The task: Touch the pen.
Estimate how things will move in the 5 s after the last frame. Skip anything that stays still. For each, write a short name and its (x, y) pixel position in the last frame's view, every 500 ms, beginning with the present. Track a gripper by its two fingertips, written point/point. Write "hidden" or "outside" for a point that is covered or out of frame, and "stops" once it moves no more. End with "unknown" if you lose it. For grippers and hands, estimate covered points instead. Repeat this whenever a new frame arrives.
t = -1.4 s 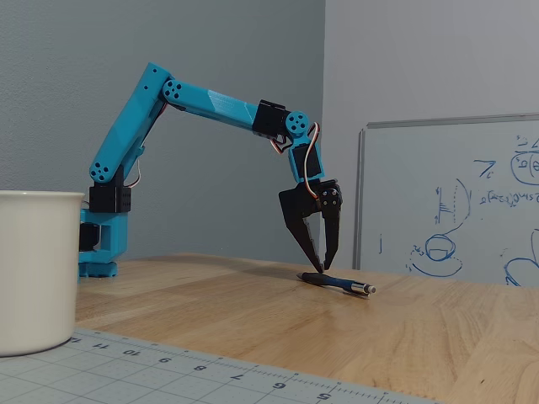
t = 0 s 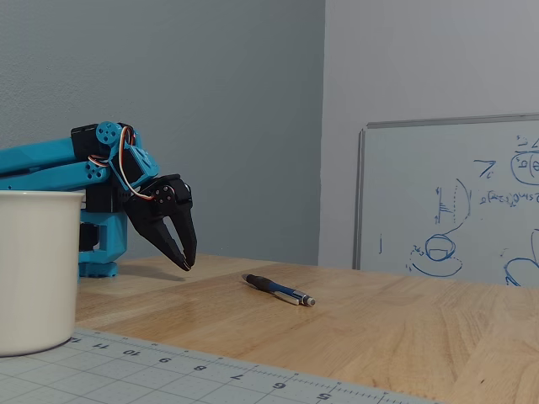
black gripper: (187, 270)/(191, 266) (188, 268)/(192, 264) (213, 226)/(217, 222) (240, 218)/(244, 214) (257, 250)/(262, 247) (275, 279)/(280, 276) (285, 288)/(291, 287) (285, 282)/(290, 280) (280, 281)/(286, 278) (276, 286)/(282, 284) (273, 292)/(279, 290)

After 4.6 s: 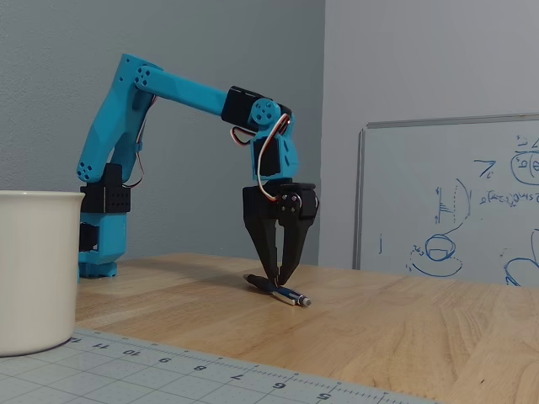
blue and black pen: (276, 290) (279, 290) (280, 290) (285, 287) (292, 286) (298, 285) stops
black gripper: (275, 287)/(281, 285) (272, 293)/(279, 291) (294, 280)/(300, 277) (286, 295)/(292, 293) (294, 283)/(299, 280) (299, 275)/(305, 272) (302, 272)/(307, 269) (300, 277)/(305, 274) stops

